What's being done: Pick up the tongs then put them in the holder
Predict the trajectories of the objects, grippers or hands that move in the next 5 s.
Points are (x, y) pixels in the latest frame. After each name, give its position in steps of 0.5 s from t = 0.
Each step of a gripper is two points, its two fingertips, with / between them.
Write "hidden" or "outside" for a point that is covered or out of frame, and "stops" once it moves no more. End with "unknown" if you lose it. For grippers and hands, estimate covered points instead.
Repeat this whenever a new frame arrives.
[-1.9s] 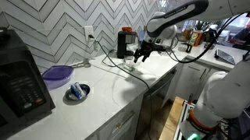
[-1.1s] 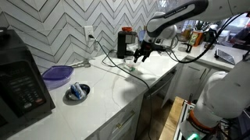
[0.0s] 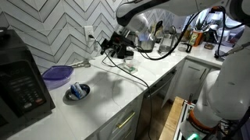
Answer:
gripper: (111, 57)/(102, 55) (111, 56)/(102, 57) (102, 51)/(94, 55) (90, 49)/(84, 54) (86, 51)/(83, 58) (86, 59)/(86, 65) (84, 67)/(85, 71) (81, 62)/(82, 68) (83, 63)/(84, 67) (82, 66)/(82, 66) (83, 65)/(83, 65)

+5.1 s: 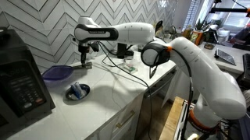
metal tongs: (81, 66) (81, 69) (81, 69) (81, 68) (81, 61) (80, 52) (79, 43) (87, 42) (91, 43) (115, 50) (126, 52)
gripper: (84, 67)/(84, 67) (85, 69)/(84, 71) (84, 69)/(83, 73) (84, 71)/(83, 72) (88, 61)/(87, 62) (84, 50)/(83, 50) (82, 47)/(82, 47) (87, 46)/(86, 46) (89, 47)/(88, 47) (118, 54)/(118, 54) (133, 54)/(133, 54)

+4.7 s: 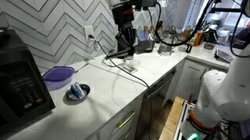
metal tongs: (124, 52) (127, 52) (143, 46) (171, 35) (182, 31) (179, 29) (175, 30) (173, 28) hidden hidden hidden
gripper: (131, 54)/(131, 54) (132, 55)/(132, 55) (148, 51)/(148, 51) (179, 33)/(179, 33) (189, 30)/(190, 30) (188, 24)/(188, 24) (180, 22)/(181, 22) (179, 21)/(179, 21) (172, 20)/(173, 20) (171, 21)/(172, 22) (162, 24)/(163, 24)

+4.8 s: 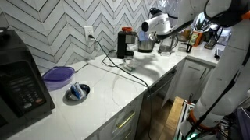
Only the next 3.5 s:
gripper: (165, 23)/(166, 24) (162, 23)/(162, 23) (160, 18)/(160, 19) (163, 17)/(163, 17) (166, 22)/(166, 22) (162, 20)/(163, 20) (158, 26)/(158, 26) (156, 33)/(157, 33)

